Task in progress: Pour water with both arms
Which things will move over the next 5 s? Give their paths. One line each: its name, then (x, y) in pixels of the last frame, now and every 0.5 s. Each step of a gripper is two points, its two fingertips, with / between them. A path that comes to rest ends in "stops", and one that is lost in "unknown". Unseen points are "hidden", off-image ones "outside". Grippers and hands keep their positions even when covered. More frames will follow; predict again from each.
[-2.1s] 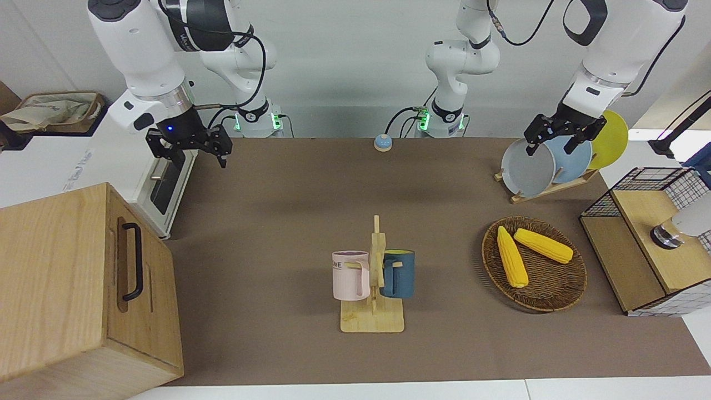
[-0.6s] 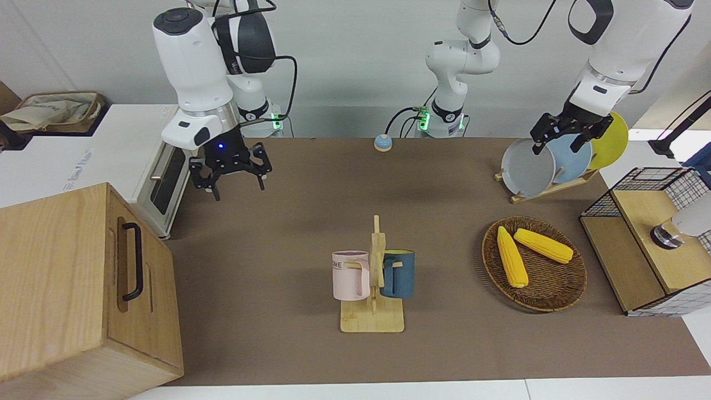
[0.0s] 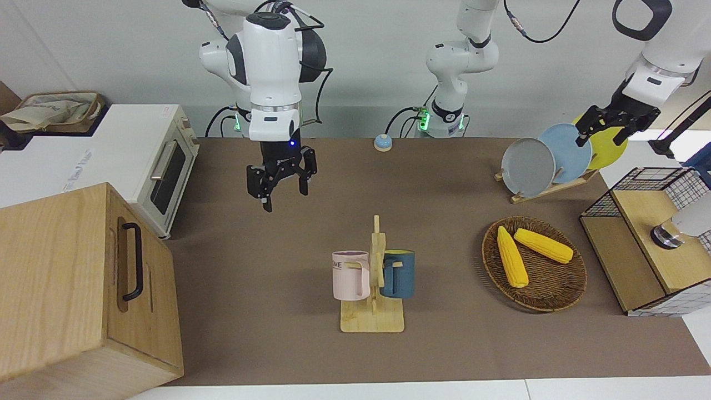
left gripper: (269, 212)/(306, 196) (289, 238)/(322, 218) (306, 250)/(335, 229) (314, 262)/(343, 240) (320, 271)/(348, 249) (318, 276)/(341, 254) (321, 277)/(338, 256) (323, 276)/(339, 256) (326, 274)/(340, 256) (329, 273)/(337, 261) (331, 272)/(335, 265)
right gripper: (579, 146)/(617, 144) (614, 137)/(653, 136) (635, 140)/(671, 139) (654, 142)/(690, 141) (671, 156)/(704, 153) (682, 169)/(710, 166) (681, 183)/(710, 180) (682, 204)/(709, 196) (680, 217)/(705, 204) (677, 224)/(700, 209) (682, 227)/(694, 210)

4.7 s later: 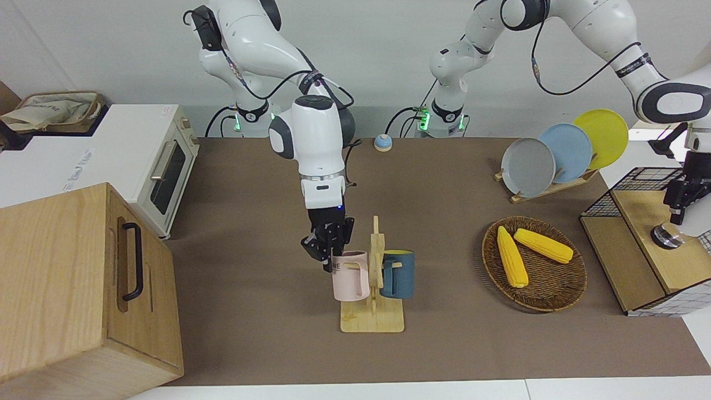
pink mug: (351, 276) (351, 276) (351, 272) (350, 268) (350, 268) (350, 268) (347, 268) (341, 268) (335, 268) (330, 262) (316, 255)
left gripper: (330, 272)/(336, 263) (331, 272)/(334, 265) (332, 271)/(335, 265) (333, 270)/(337, 263) (334, 270)/(337, 263) (334, 270)/(338, 263) (331, 270)/(334, 263) (325, 269)/(328, 263) (319, 269)/(322, 262) (314, 264)/(317, 257) (299, 256)/(303, 250)
right gripper: (677, 226)/(699, 210) (685, 228)/(692, 210) (685, 228)/(691, 210) (685, 228)/(691, 210) (685, 228)/(691, 210) (685, 228)/(691, 210) (686, 228)/(691, 210) (687, 227)/(692, 209) (688, 227)/(693, 209) (687, 227)/(692, 209) (694, 223)/(700, 205)

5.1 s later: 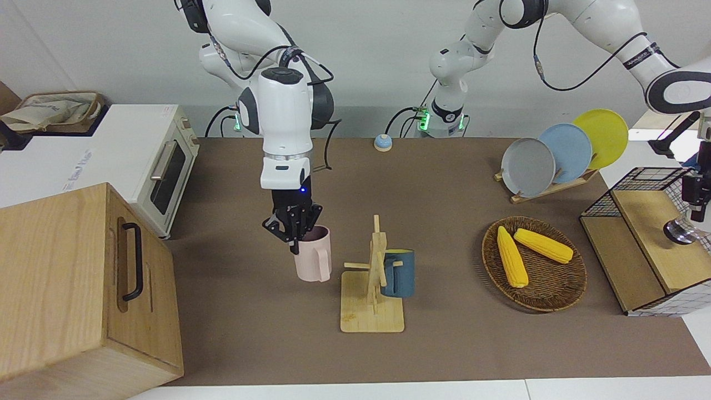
pink mug: (312, 253) (293, 247) (288, 221) (326, 199) (361, 192) (396, 189) (419, 193) (427, 208) (434, 223) (439, 230) (440, 230)
white bottle with silver cap: (700, 216) (697, 196) (681, 183) (663, 165) (639, 154) (612, 145) (587, 142) (564, 147) (541, 153) (525, 156) (519, 157)
left gripper: (295, 254)/(299, 248) (275, 248)/(280, 242) (269, 223)/(274, 218) (307, 198)/(312, 193) (342, 190)/(348, 185) (377, 187)/(383, 182) (401, 190)/(408, 186) (410, 205)/(417, 201) (420, 220)/(426, 215) (427, 227)/(433, 222) (428, 226)/(435, 221)
right gripper: (697, 222)/(702, 204) (695, 203)/(700, 186) (679, 191)/(685, 173) (647, 175)/(666, 158) (621, 165)/(642, 147) (595, 156)/(616, 139) (571, 152)/(593, 135) (548, 156)/(572, 141) (524, 160)/(551, 146) (508, 163)/(537, 149) (502, 163)/(532, 150)

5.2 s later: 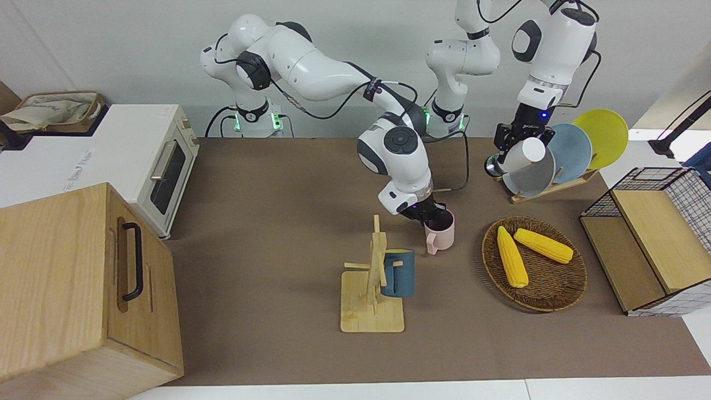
white bottle with silver cap: (517, 157) (513, 160) (504, 163) (494, 166) (481, 169) (466, 171) (459, 177) (456, 184) (454, 191) (453, 196) (452, 197)
left gripper: (428, 226)/(434, 221) (415, 226)/(443, 221) (408, 220)/(440, 218) (401, 214)/(436, 214) (369, 211)/(406, 209) (316, 211)/(354, 204) (262, 201)/(301, 195) (207, 187)/(249, 183) (180, 173)/(223, 172) (176, 164)/(221, 164) (173, 159)/(219, 159)
right gripper: (500, 163)/(530, 150) (497, 166)/(528, 153) (487, 168)/(519, 158) (476, 170)/(509, 162) (464, 172)/(497, 166) (450, 174)/(482, 169) (443, 178)/(475, 175) (440, 184)/(472, 182) (438, 190)/(469, 188) (437, 194)/(468, 192) (437, 196)/(468, 193)

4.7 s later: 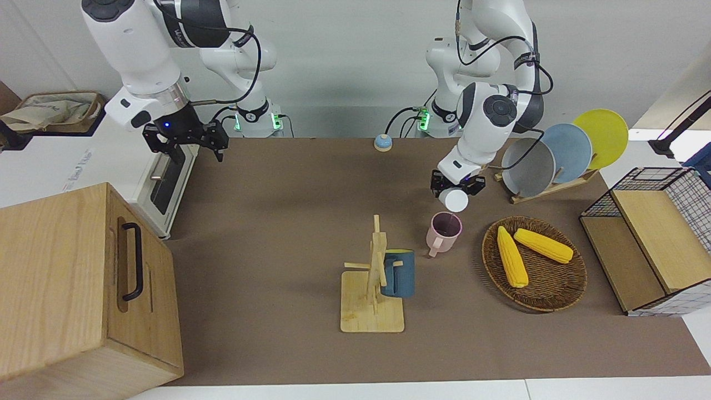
white bottle with silver cap: (452, 197) (452, 197) (452, 198) (452, 196) (453, 194) (453, 193) (453, 193) (453, 192) (455, 191) (475, 187) (511, 182)
right gripper: (437, 196)/(468, 193) (437, 196)/(468, 193) (437, 197)/(468, 194) (437, 195)/(468, 193) (437, 193)/(469, 191) (438, 192)/(469, 190) (438, 192)/(469, 190) (438, 192)/(469, 189) (439, 192)/(470, 187) (459, 191)/(489, 183) (495, 190)/(521, 176)

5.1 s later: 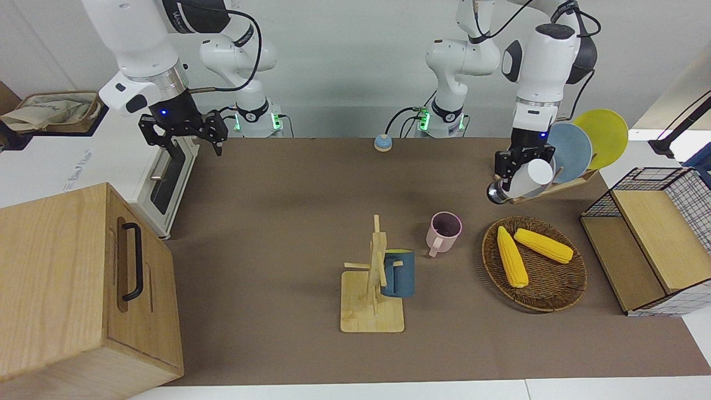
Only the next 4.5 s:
white bottle with silver cap: (522, 181) (586, 173) (648, 169) (675, 164) (698, 171) (708, 188) (701, 204) (696, 214) (694, 218) (694, 220)
right gripper: (505, 190)/(531, 174) (571, 185)/(589, 165) (630, 182)/(651, 162) (672, 169)/(682, 152) (699, 172)/(704, 157) (707, 190)/(710, 174) (698, 205)/(704, 189) (691, 217)/(698, 201) (689, 223)/(695, 206) (686, 221)/(701, 205)

